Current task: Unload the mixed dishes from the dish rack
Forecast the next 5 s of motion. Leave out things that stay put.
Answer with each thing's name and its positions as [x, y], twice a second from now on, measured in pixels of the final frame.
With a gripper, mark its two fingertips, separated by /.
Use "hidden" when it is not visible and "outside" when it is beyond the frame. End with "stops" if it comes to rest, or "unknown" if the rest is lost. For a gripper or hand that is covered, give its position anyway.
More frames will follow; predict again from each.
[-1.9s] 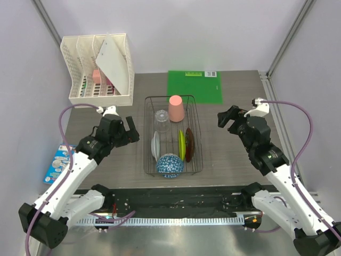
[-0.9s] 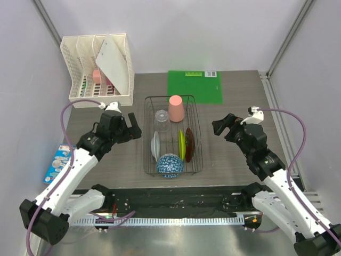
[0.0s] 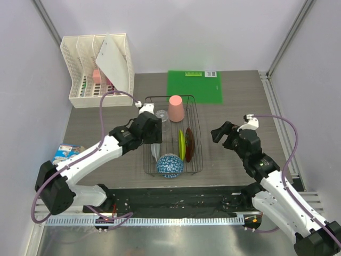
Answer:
white plate: [156, 146] [156, 146] [154, 147] [154, 143] [135, 114] [124, 124] [123, 125] stops
robot's left gripper: [148, 136]/[161, 136] [152, 141]/[160, 142] [151, 143]/[153, 143] [149, 137]/[152, 137] [132, 112]/[135, 111] [114, 127]/[116, 125] [117, 126]/[118, 124] [117, 122]/[118, 120] [110, 137]/[117, 125] [103, 126]/[115, 111] [134, 123]/[153, 119]
robot's right gripper: [213, 131]/[228, 136] [212, 132]/[227, 137] [211, 132]/[227, 137] [211, 132]/[227, 137] [212, 131]/[227, 137] [211, 132]/[225, 137] [210, 133]/[224, 137] [210, 135]/[223, 139] [209, 136]/[223, 141] [209, 137]/[223, 142] [212, 129]/[227, 134]

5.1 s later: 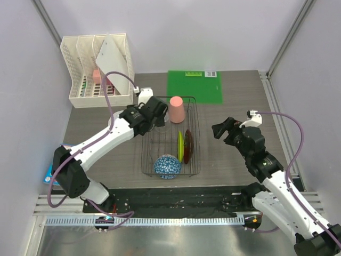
red floral plate: [188, 147] [188, 147] [188, 147] [188, 147] [188, 147] [187, 147] [186, 147] [186, 147] [186, 147] [189, 140] [195, 126]
robot's left gripper: [136, 122]/[156, 119] [146, 127]/[167, 127] [147, 135]/[167, 134] [144, 140]/[164, 138] [144, 145]/[163, 143] [143, 148]/[163, 145] [144, 149]/[164, 146] [144, 149]/[164, 146] [146, 150]/[165, 147] [147, 149]/[166, 146] [146, 142]/[165, 139]
robot's right gripper: [214, 126]/[229, 131] [215, 126]/[231, 131] [191, 126]/[210, 125] [189, 138]/[206, 137] [187, 143]/[201, 141] [187, 142]/[199, 140] [182, 140]/[194, 138] [185, 144]/[193, 142] [189, 143]/[192, 143] [190, 141]/[193, 141] [194, 122]/[198, 121]

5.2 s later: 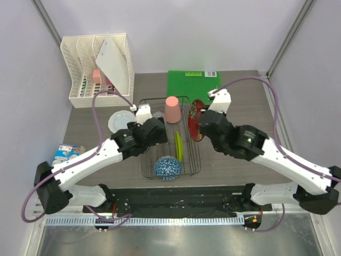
red floral plate: [197, 121] [193, 119] [172, 120] [171, 122] [142, 112] [130, 110] [126, 113] [122, 115] [122, 118] [121, 122] [121, 123]
robot's left gripper: [143, 136]/[163, 133] [145, 125]/[158, 121] [157, 124]/[166, 124] [165, 123]/[166, 123] [135, 115]/[136, 114] [109, 114]/[111, 113] [115, 119]/[116, 117] [119, 120]/[119, 118] [118, 127]/[120, 121] [115, 135]/[119, 126] [110, 137]/[115, 127]
robot's right gripper: [202, 118]/[206, 118] [199, 117]/[201, 118] [178, 117]/[179, 118] [176, 118]/[176, 118] [195, 112]/[206, 114] [203, 120]/[215, 120] [204, 123]/[217, 124] [203, 125]/[216, 125] [202, 127]/[215, 127] [201, 127]/[214, 128] [194, 130]/[208, 130]

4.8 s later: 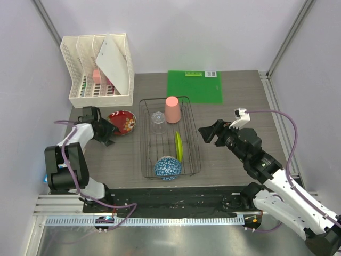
lime green plate: [179, 147] [179, 147] [179, 147] [181, 146] [184, 145] [184, 137] [180, 129] [177, 121] [169, 120] [157, 116] [138, 116]
blue patterned bowl: [168, 168] [168, 168] [168, 168] [172, 168] [176, 168] stops
robot's left gripper: [114, 142]/[119, 132] [110, 130]/[116, 121] [115, 135]/[122, 127] [118, 140]/[125, 132] [122, 140]/[129, 133] [126, 131]/[133, 125] [142, 118]/[148, 112] [156, 120]/[162, 116] [169, 124]/[170, 124] [155, 120]/[156, 119] [119, 118]/[120, 116]
robot's right gripper: [200, 129]/[213, 129] [182, 132]/[198, 130] [177, 142]/[193, 137] [183, 143]/[186, 142] [185, 141]/[188, 140] [200, 118]/[203, 118] [194, 119]/[196, 120] [180, 118]/[181, 118] [174, 121]/[175, 121] [183, 117]/[193, 118] [196, 121]/[209, 121]

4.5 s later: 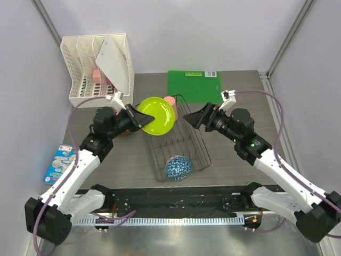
lime green plate: [156, 116] [138, 116] [120, 117] [121, 115] [124, 116] stops
robot's left gripper: [152, 118]/[153, 117] [119, 118]/[120, 117] [113, 121]/[114, 120] [120, 118]/[121, 116] [118, 126]/[122, 118] [114, 133]/[119, 125] [114, 124]/[120, 116] [143, 118]/[154, 114] [148, 113]/[166, 114] [148, 118]/[166, 120] [153, 121]/[165, 122]
robot's right gripper: [184, 116]/[196, 117] [196, 122]/[210, 122] [200, 126]/[214, 125] [201, 127]/[215, 126] [201, 128]/[215, 128] [200, 130]/[213, 129] [197, 131]/[211, 131] [193, 126]/[207, 126] [197, 127]/[211, 127] [199, 129]/[213, 129] [199, 130]/[213, 130]

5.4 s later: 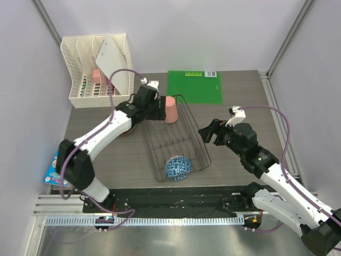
clear drinking glass: hidden hidden [182, 109] [185, 117] [191, 115] [207, 104] [236, 103] [244, 108] stops
robot's left gripper: [152, 114]/[165, 115] [171, 106]/[177, 105] [183, 105]/[180, 103] [186, 115]/[182, 113] [187, 118]/[183, 115] [164, 119]/[166, 111] [149, 123]/[158, 118] [144, 133]/[156, 126] [144, 135]/[157, 128] [143, 118]/[159, 112] [155, 106]/[173, 108]
robot's right gripper: [199, 130]/[214, 130] [198, 129]/[210, 128] [201, 128]/[209, 123] [197, 120]/[205, 116] [192, 115]/[192, 115] [216, 104]/[217, 104] [247, 107]/[248, 107] [252, 111]/[252, 111] [245, 105]/[253, 114] [219, 81]/[227, 89] [210, 118]/[217, 121]

